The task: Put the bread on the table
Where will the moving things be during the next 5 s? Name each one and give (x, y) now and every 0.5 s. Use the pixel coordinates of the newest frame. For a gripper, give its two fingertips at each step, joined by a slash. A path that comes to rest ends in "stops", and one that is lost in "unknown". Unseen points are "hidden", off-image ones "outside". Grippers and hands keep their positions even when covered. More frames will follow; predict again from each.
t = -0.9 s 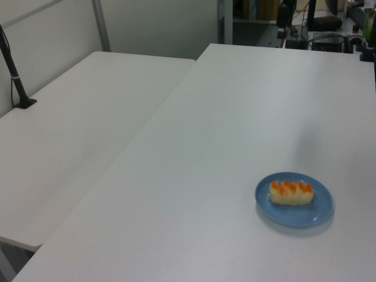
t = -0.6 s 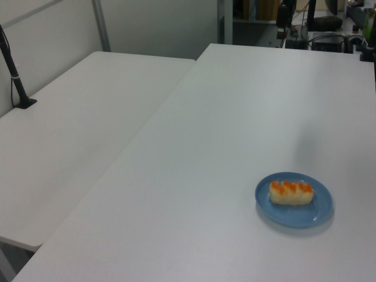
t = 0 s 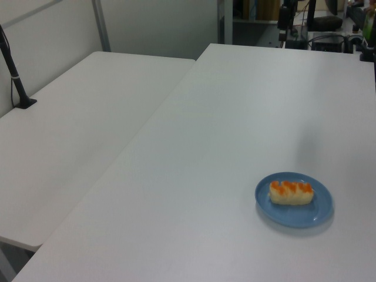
small bread loaf: (291, 193) (291, 193) (291, 193) (291, 193) (291, 193) (291, 193) (291, 193) (291, 193) (291, 193) (291, 193) (287, 183)
gripper: (289, 30)/(282, 41) (288, 31)/(282, 42) (289, 31)/(285, 42) (289, 32)/(288, 44) (298, 40)/(301, 51) (295, 59)/(297, 69) (292, 109)/(299, 124) (291, 149)/(297, 166) (292, 176)/(297, 195) (291, 178)/(296, 199) (292, 189)/(294, 198)

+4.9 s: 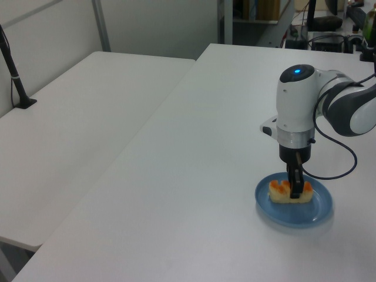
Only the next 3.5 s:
small bread loaf: (291, 192) (277, 155) (262, 102) (252, 107) (247, 120) stops
gripper: (293, 189)/(295, 199) (279, 150)/(279, 158) (262, 88)/(260, 93) (254, 107)/(252, 112) (252, 120)/(248, 128) (254, 98)/(246, 111) (279, 44)/(270, 56) (294, 17)/(286, 29)

